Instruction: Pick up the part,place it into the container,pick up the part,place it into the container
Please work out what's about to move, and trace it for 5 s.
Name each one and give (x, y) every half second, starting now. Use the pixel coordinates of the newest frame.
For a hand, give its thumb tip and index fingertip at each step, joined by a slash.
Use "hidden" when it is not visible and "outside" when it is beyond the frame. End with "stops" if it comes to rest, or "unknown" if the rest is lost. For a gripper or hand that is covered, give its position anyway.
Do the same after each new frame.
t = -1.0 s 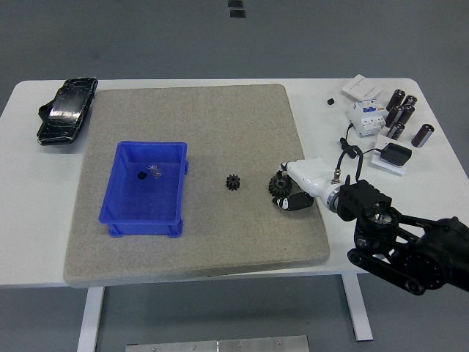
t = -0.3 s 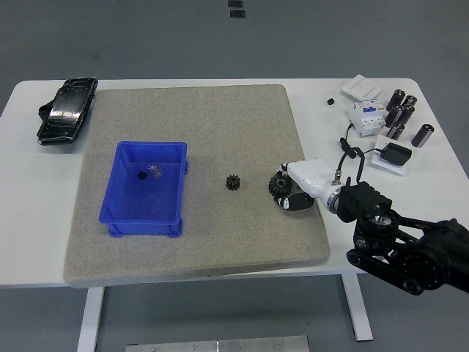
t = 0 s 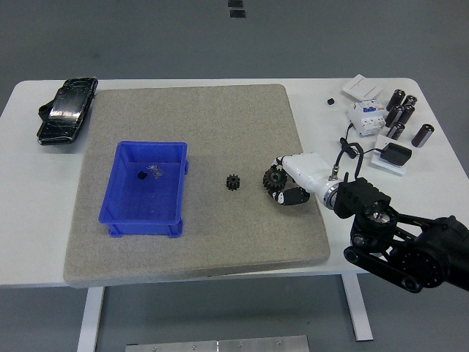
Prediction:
large black gear: (275, 180) (202, 166) (152, 179) (146, 193) (131, 209) (138, 208) stops
white and black five-fingered robot hand: (270, 192)/(274, 166) (199, 183)/(199, 153) (152, 196)/(147, 164) (148, 207)/(141, 173) (139, 206)/(139, 155) (169, 180)/(173, 134) (216, 192)/(219, 157) (222, 198)/(225, 167) (225, 198)/(230, 171) (233, 193)/(231, 172) (235, 187)/(230, 169)

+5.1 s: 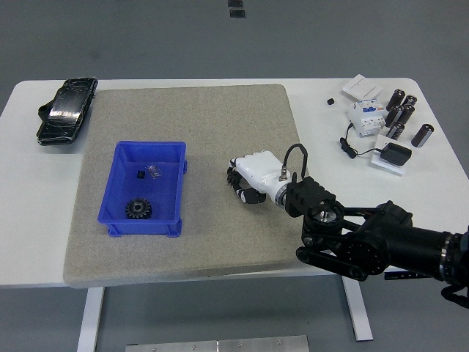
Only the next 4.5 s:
small black gear: (234, 177) (180, 170) (153, 193) (169, 210) stops
white and black five-fingered robot hand: (235, 186)/(230, 169) (182, 181)/(174, 162) (150, 200)/(139, 175) (152, 203)/(142, 166) (169, 167)/(170, 123) (273, 114)/(270, 95) (383, 109)/(358, 84) (402, 107)/(378, 81) (414, 103)/(389, 76) (426, 92)/(400, 65)

